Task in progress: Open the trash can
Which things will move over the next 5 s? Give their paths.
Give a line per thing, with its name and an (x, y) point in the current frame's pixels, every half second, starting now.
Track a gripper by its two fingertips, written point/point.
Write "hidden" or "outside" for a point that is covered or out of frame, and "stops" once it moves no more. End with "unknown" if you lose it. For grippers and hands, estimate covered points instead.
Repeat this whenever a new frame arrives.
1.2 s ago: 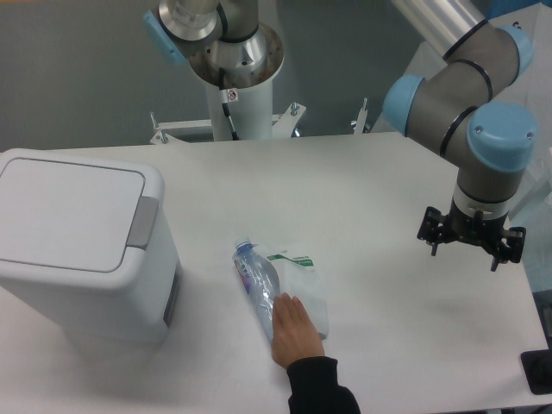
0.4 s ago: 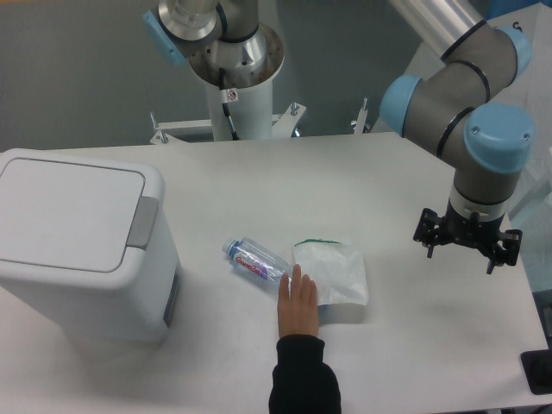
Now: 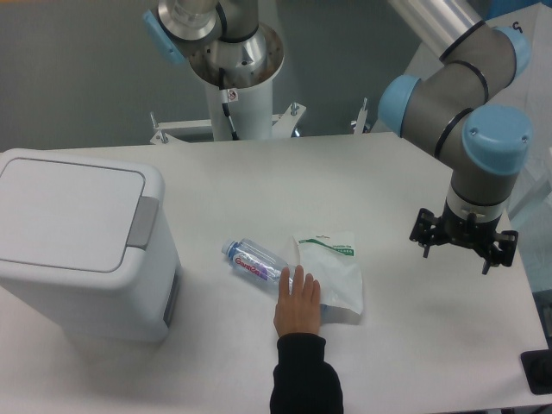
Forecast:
white trash can lid: (67, 214) (67, 214) (67, 214) (67, 214) (67, 214) (67, 214) (67, 214) (67, 214) (67, 214) (52, 202) (30, 184)
gripper: (483, 270)/(428, 254) (481, 269)/(426, 254) (451, 266)/(396, 252) (393, 275)/(336, 264) (319, 281)/(260, 273) (266, 265)/(202, 252) (225, 247)/(162, 231) (212, 247)/(149, 229) (210, 246)/(148, 229) stops

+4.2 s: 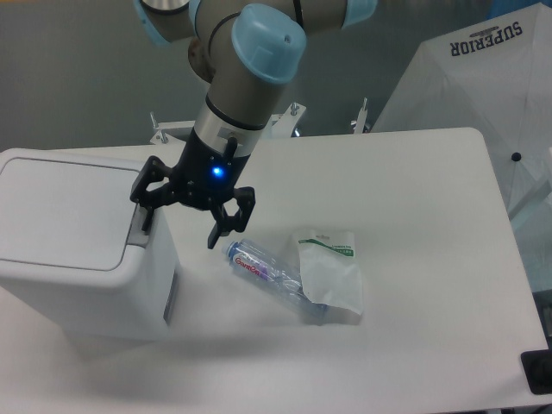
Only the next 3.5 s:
white trash can lid: (67, 214) (45, 196) (23, 178) (4, 166) (2, 176) stops
gripper: (208, 243)/(148, 226) (206, 242)/(146, 225) (207, 245)/(147, 228) (209, 247)/(148, 230) (208, 245)/(146, 227) (257, 262)/(189, 245) (375, 271)/(313, 265) (418, 271)/(361, 261)

